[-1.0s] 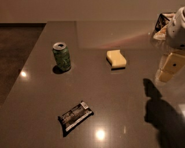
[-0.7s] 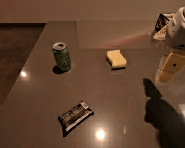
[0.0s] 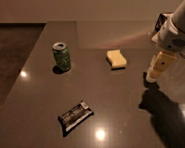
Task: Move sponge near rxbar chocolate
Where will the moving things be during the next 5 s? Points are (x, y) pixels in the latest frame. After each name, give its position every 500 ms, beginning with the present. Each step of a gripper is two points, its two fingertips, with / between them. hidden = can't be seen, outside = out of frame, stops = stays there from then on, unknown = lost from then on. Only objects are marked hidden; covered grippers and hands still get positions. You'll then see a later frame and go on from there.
yellow sponge: (116, 60) (116, 60) (116, 60) (116, 60) (116, 60) (115, 60) (114, 62) (113, 68) (110, 83) (107, 94) (103, 97)
robot gripper: (150, 80)/(153, 63) (141, 80)/(146, 61) (133, 80)/(138, 60) (123, 79)/(130, 58) (115, 77)/(124, 57) (114, 73)/(120, 59) (115, 71)/(120, 61) (116, 77)/(120, 66) (116, 93)/(119, 81) (115, 105)/(117, 91) (112, 108)/(114, 94)

